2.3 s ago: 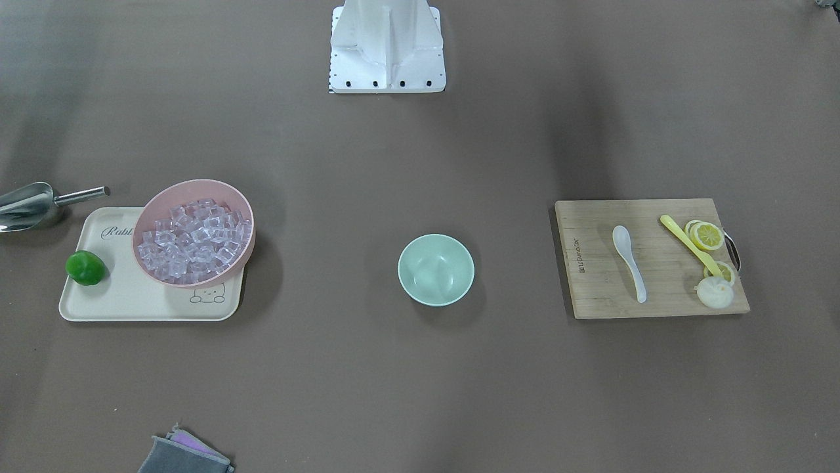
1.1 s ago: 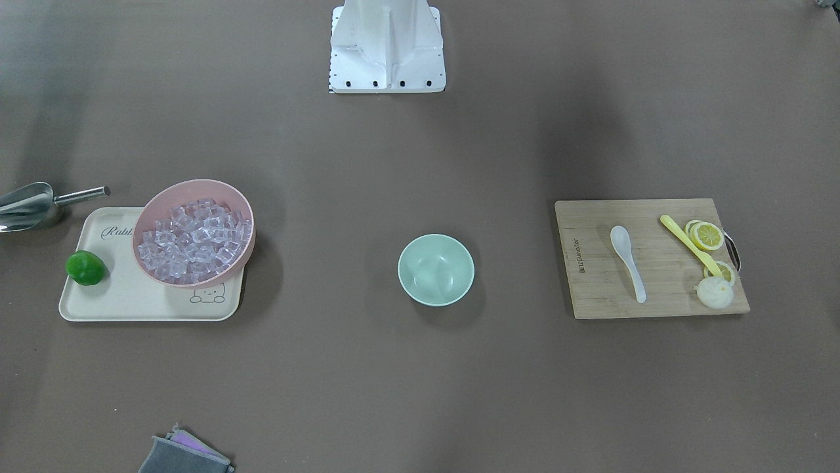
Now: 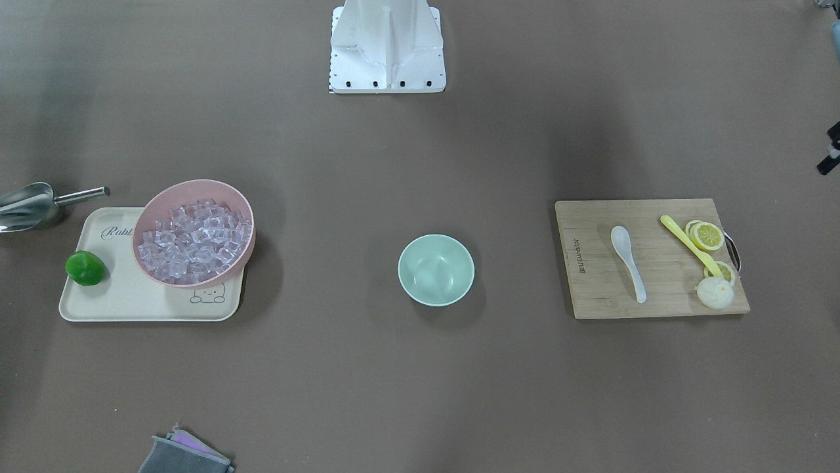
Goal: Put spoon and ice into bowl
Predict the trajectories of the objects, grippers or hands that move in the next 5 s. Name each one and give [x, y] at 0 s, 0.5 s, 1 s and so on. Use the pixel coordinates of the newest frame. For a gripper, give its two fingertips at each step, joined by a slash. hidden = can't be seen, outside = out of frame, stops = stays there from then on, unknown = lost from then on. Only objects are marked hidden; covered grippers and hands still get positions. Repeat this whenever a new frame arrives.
white spoon: [627, 259] [627, 259] [627, 259] [627, 259] [615, 258] [603, 257] [578, 256] [515, 255] [457, 256] [451, 271] [449, 274]
robot's left gripper: outside/[821, 174] [758, 231]/[711, 220] [698, 260]/[652, 254] [671, 273]/[630, 270] [642, 275]/[615, 274] [624, 273]/[617, 273] [578, 273]/[571, 273] [489, 268]/[482, 270] [467, 270]/[460, 272] [478, 267]/[458, 270] [558, 237]/[509, 234]
robot's right gripper: outside [21, 161]/outside [127, 191]/[71, 192] [163, 201]/[108, 198] [166, 201]/[111, 199] [167, 201]/[112, 199] [164, 205]/[109, 202] [166, 208]/[113, 202] [173, 207]/[121, 202] stops

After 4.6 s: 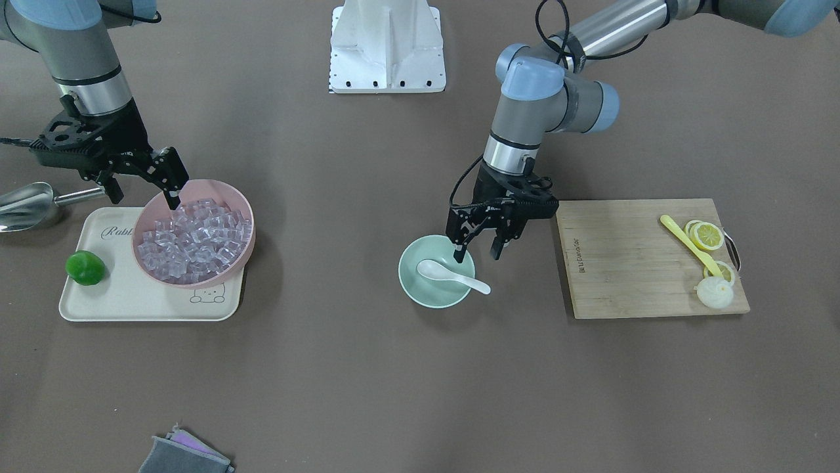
clear ice cube: [199, 234] [199, 234] [199, 234] [199, 234] [199, 234] [200, 234] [200, 233] [201, 233] [219, 233] [277, 231] [342, 231]
robot's left gripper: [489, 260]/[461, 262] [592, 236]/[541, 230] [649, 236]/[598, 224] [654, 235]/[603, 224] [655, 235]/[604, 223] [656, 234]/[605, 223] [656, 234]/[605, 224] [656, 234]/[604, 224] [654, 234]/[603, 223] [715, 241]/[660, 224] outside/[778, 211]
robot's right gripper: [175, 208]/[122, 203] [177, 217]/[127, 212] [199, 230]/[156, 226] [210, 236]/[173, 232] [212, 237]/[179, 233] [215, 236]/[184, 232] [219, 235]/[194, 232] [213, 235]/[196, 233] [225, 236]/[207, 235] [284, 226]/[266, 227] [351, 231]/[334, 230]

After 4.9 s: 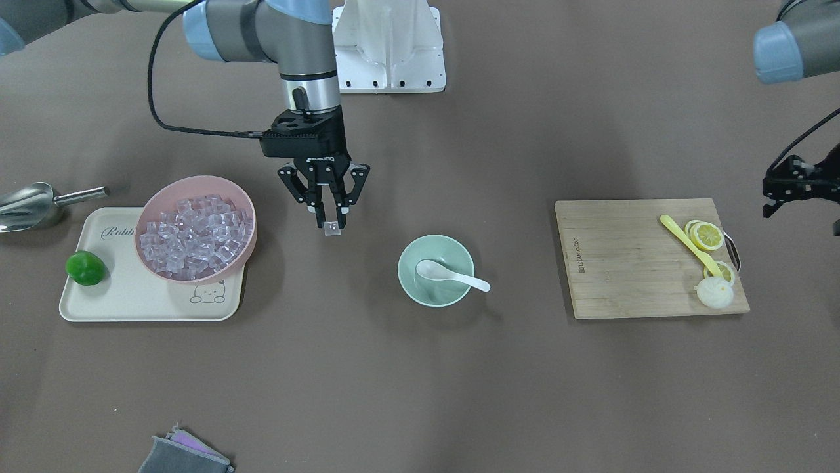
clear ice cube: [331, 229] [395, 243] [433, 250] [428, 271] stops
robot's left gripper: [828, 233]/[764, 215] outside/[799, 201] outside/[806, 200] outside/[806, 197] outside/[812, 190] outside outside outside stops
robot's right gripper: [339, 229]/[322, 228] [401, 246]/[385, 244] [442, 253]/[426, 249] [457, 250]/[422, 242] [446, 262]/[396, 248] [327, 234]/[273, 231] [171, 232]/[103, 232] outside outside outside outside

